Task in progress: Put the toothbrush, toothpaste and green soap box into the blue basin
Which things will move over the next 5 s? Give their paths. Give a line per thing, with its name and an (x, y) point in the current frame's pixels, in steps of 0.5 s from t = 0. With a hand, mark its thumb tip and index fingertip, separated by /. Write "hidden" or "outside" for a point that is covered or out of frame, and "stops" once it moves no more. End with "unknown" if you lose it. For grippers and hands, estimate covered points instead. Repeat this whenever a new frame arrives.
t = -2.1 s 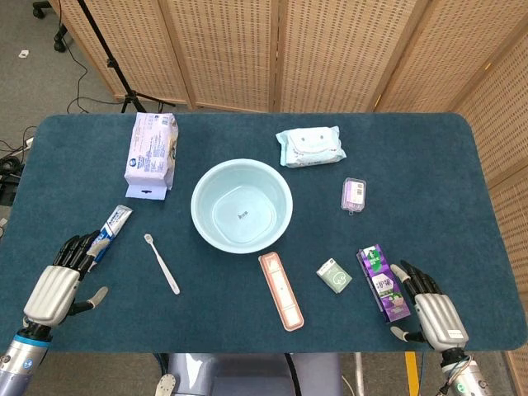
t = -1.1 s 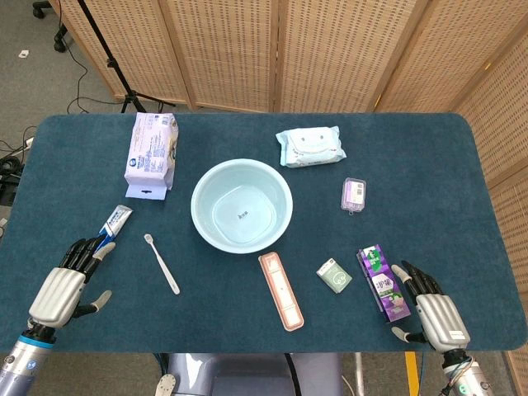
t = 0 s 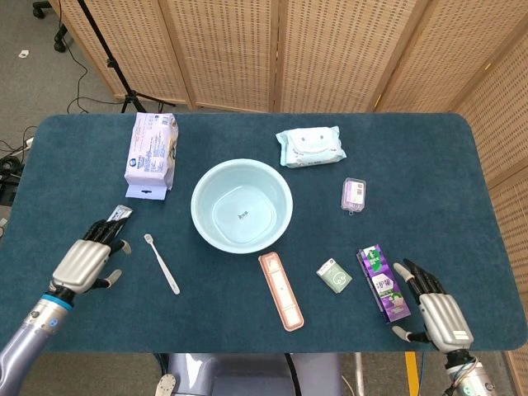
white toothbrush: (163, 264) (163, 264) (163, 264) (163, 264) (163, 264) (162, 264) (161, 266) (161, 266) (165, 254) (177, 231) (206, 209)
left robot hand: (120, 271)/(129, 252) (133, 267)/(142, 251) (148, 266)/(158, 251) (153, 270)/(162, 256) (152, 268)/(161, 256) (154, 269)/(162, 259) (155, 268)/(162, 260) (156, 266)/(162, 261) (160, 254)/(165, 249) (170, 231)/(175, 225) (198, 208)/(202, 201)

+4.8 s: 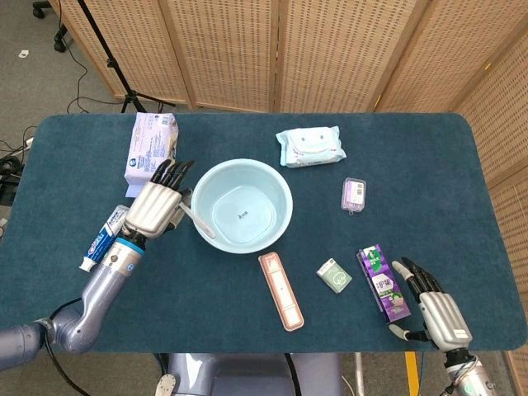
white toothbrush: (189, 212) (232, 205) (243, 215) stops
blue and white toothpaste tube: (106, 237) (106, 237) (106, 237) (106, 237) (106, 237) (106, 237) (106, 237) (106, 237) (106, 237) (112, 235) (120, 230)
left robot hand: (181, 211)/(185, 205) (224, 204)/(229, 196) (233, 211)/(249, 175) (190, 215)/(206, 175) (131, 234)/(147, 193) (75, 254)/(92, 212) (55, 279)/(76, 238) (43, 288)/(66, 247) (53, 294)/(76, 256) (74, 289)/(93, 257) (102, 282)/(124, 248)
right robot hand: (389, 326)/(393, 262) (397, 319)/(403, 257) (402, 316)/(409, 253) (396, 320)/(402, 257) (391, 324)/(394, 261) (386, 328)/(387, 265) stops

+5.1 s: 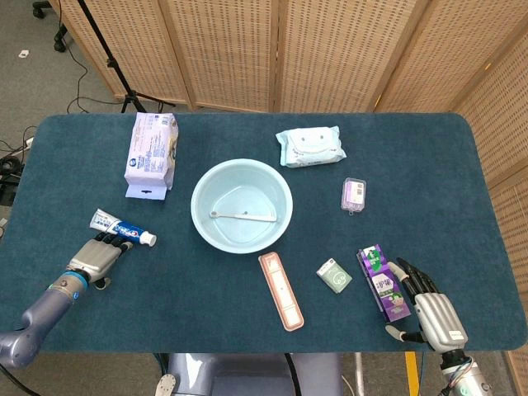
blue and white toothpaste tube: (121, 229) (124, 228) (125, 228) (125, 228) (124, 228) (123, 228) (124, 226) (126, 217) (140, 201) (180, 195) (220, 205)
left robot hand: (108, 280)/(130, 246) (110, 264)/(129, 224) (116, 252)/(131, 213) (124, 248)/(136, 214) (124, 246)/(136, 216) (123, 242)/(135, 217) (123, 238)/(135, 215) (129, 228)/(138, 205) (145, 209)/(153, 185) (184, 202)/(193, 176) (218, 209)/(230, 182)
right robot hand: (386, 327)/(389, 263) (387, 326)/(389, 263) (387, 325)/(390, 262) (388, 325)/(391, 261) (389, 324)/(393, 260) (390, 323)/(394, 259) (391, 323)/(396, 259) (392, 322)/(397, 258) (393, 321)/(400, 257) (396, 319)/(403, 255) (398, 318)/(406, 253)

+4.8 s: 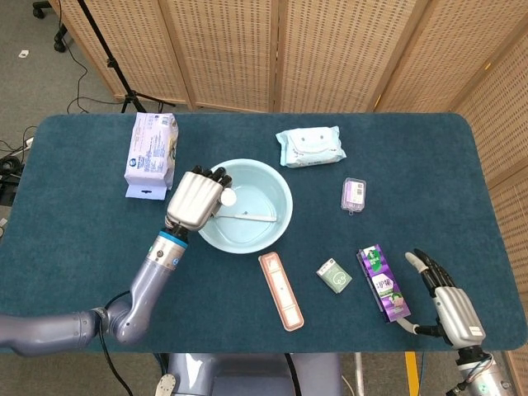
blue and white toothpaste tube: (214, 202) (230, 209) (243, 215) stops
left robot hand: (217, 209)/(228, 184) (220, 211)/(233, 178) (219, 212)/(232, 172) (145, 256)/(157, 219) (105, 292)/(111, 245) (108, 294)/(114, 246) (111, 296)/(116, 247) (112, 296)/(117, 247) (113, 296)/(119, 247) stops
right robot hand: (398, 318)/(406, 253) (398, 318)/(406, 253) (398, 318)/(406, 253) (394, 322)/(398, 259) (385, 324)/(387, 263) (357, 312)/(353, 253) (335, 303)/(327, 245) (334, 305)/(328, 250) (327, 306)/(320, 255) (326, 304)/(318, 265) (332, 294)/(323, 261)

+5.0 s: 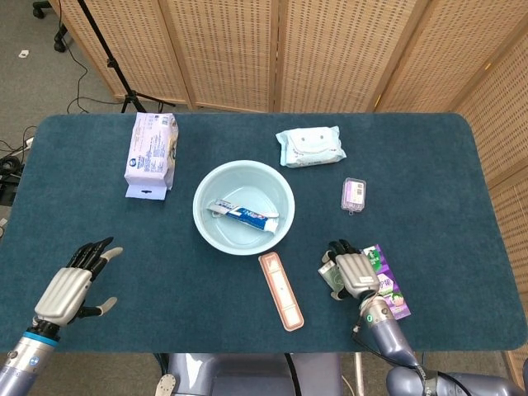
green soap box: (335, 275) (338, 274) (338, 271) (332, 255) (312, 231) (281, 215) (259, 211) (258, 200) stops
left robot hand: (116, 299)/(121, 250) (116, 299)/(122, 250) (116, 299)/(122, 250) (115, 298)/(120, 249) (113, 296)/(117, 246) (107, 289)/(109, 240) (104, 287)/(106, 239) (104, 288)/(106, 239) (103, 287)/(104, 238) (109, 291)/(113, 243) (110, 290)/(114, 242)
right robot hand: (332, 294)/(323, 261) (336, 292)/(329, 261) (337, 287)/(331, 258) (332, 272)/(325, 243) (314, 248)/(305, 219) (285, 231)/(273, 203) (263, 230)/(248, 199) (268, 232)/(251, 189) (304, 245)/(290, 199) (372, 281)/(367, 231) (414, 310)/(415, 255)

